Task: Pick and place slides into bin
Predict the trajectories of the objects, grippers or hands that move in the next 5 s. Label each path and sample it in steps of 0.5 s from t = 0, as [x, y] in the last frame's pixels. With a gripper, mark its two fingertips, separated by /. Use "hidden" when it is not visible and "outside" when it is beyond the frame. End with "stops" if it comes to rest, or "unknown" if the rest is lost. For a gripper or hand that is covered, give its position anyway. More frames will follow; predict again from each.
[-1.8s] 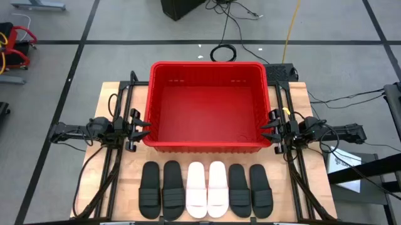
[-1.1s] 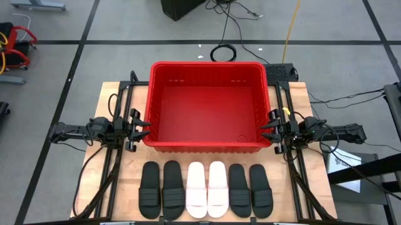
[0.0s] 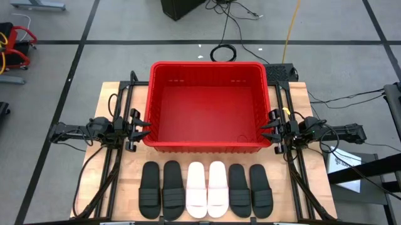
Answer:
left gripper: [151, 124]/[150, 132] [151, 124]/[150, 132] [151, 124]/[150, 132] [151, 124]/[150, 132] [151, 124]/[150, 132] [150, 118]/[150, 127] [146, 116]/[145, 124] [142, 114]/[141, 122] [141, 107]/[139, 115] [144, 93]/[142, 101] [147, 80]/[144, 88]
right gripper: [261, 128]/[261, 134] [261, 128]/[261, 134] [261, 128]/[261, 134] [261, 128]/[261, 134] [261, 128]/[261, 134] [261, 128]/[261, 134] [268, 125]/[268, 131] [275, 123]/[276, 129] [278, 113]/[279, 119] [274, 92]/[275, 99] [270, 72]/[271, 79]

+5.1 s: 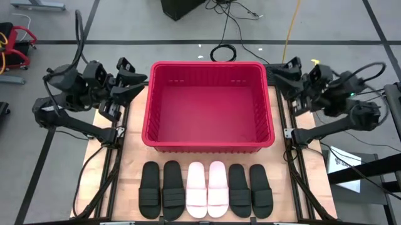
left gripper: [147, 77]/[145, 85] [147, 73]/[144, 82] [146, 70]/[142, 78] [149, 71]/[145, 79] [162, 81]/[156, 88] [163, 82]/[156, 89] [164, 83]/[157, 91] [165, 85]/[159, 92] [166, 86]/[160, 93] [168, 87]/[162, 95] [170, 91]/[164, 98]
right gripper: [269, 67]/[271, 75] [267, 67]/[269, 74] [265, 66]/[266, 73] [261, 67]/[264, 74] [266, 81]/[271, 88] [278, 88]/[288, 97] [276, 105]/[285, 113] [269, 124]/[277, 131] [266, 146]/[273, 152] [264, 161]/[270, 168] [262, 182]/[269, 188]

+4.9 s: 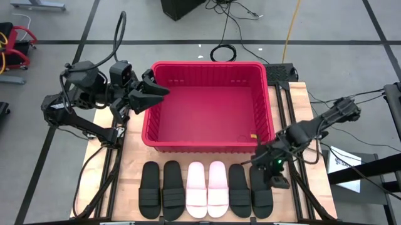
black slide sandal: [261, 191] [261, 191] [261, 191] [261, 191] [261, 191] [262, 192] [262, 192] [263, 194] [263, 199] stops
left gripper: [170, 91]/[164, 98] [170, 91]/[164, 99] [172, 93]/[167, 101] [174, 101]/[169, 108] [173, 112]/[166, 118] [172, 115]/[166, 121] [175, 112]/[169, 119] [176, 108]/[172, 115] stops
right gripper: [264, 180]/[271, 186] [257, 189]/[262, 193] [253, 187]/[259, 191] [250, 186]/[255, 191] [252, 186]/[256, 193] [258, 186]/[260, 196] [263, 186]/[263, 198] [263, 186]/[262, 200] [262, 190]/[261, 202] stops

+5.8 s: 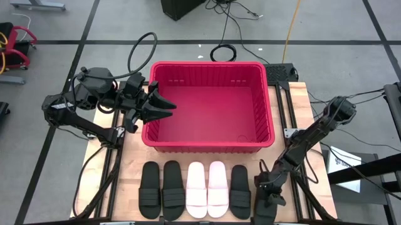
black slide sandal: [265, 201] [263, 200] [258, 188] [239, 131] [239, 70] [270, 26] [271, 5] [234, 44] [219, 79] [214, 103] [209, 119]
left gripper: [177, 107]/[173, 114] [177, 107]/[173, 114] [177, 106]/[173, 113] [177, 104]/[174, 112] [177, 104]/[174, 111] [177, 103]/[174, 110] [177, 93]/[174, 101] [177, 88]/[174, 96] [177, 89]/[174, 96] [177, 90]/[174, 97] [177, 92]/[174, 99]
right gripper: [264, 194]/[263, 204] [264, 192]/[263, 202] [261, 180]/[261, 190] [246, 128]/[245, 138] [247, 73]/[247, 82] [270, 34]/[269, 43] [266, 11]/[263, 19] [232, 46]/[236, 52] [217, 74]/[222, 81] [213, 98]/[216, 105] [209, 115]/[211, 122]

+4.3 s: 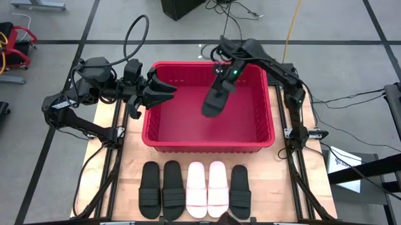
black slide sandal: [217, 94] [209, 117] [210, 123] [210, 127] [209, 129] stops
right gripper: [216, 89]/[220, 96] [209, 112]/[211, 119] [209, 119]/[211, 126] [209, 122]/[210, 130] [209, 124]/[210, 132] [208, 123]/[210, 132] [207, 118]/[209, 130] [208, 108]/[209, 120] [210, 90]/[210, 98] [215, 75]/[214, 82] [227, 77]/[229, 87]

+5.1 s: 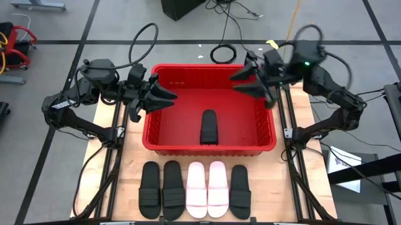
left gripper: [178, 96]/[175, 104] [177, 99]/[174, 106] [180, 108]/[177, 114] [183, 116]/[180, 123] [187, 125]/[183, 132] [189, 128]/[185, 135] stops
right gripper: [229, 78]/[232, 88] [238, 103]/[245, 116] [243, 129]/[247, 141] [248, 154]/[250, 166] [253, 180]/[253, 191] [247, 181]/[249, 197] [247, 181]/[249, 192] [246, 181]/[247, 192] [244, 184]/[244, 196] [242, 186]/[242, 199] [242, 189]/[242, 198]

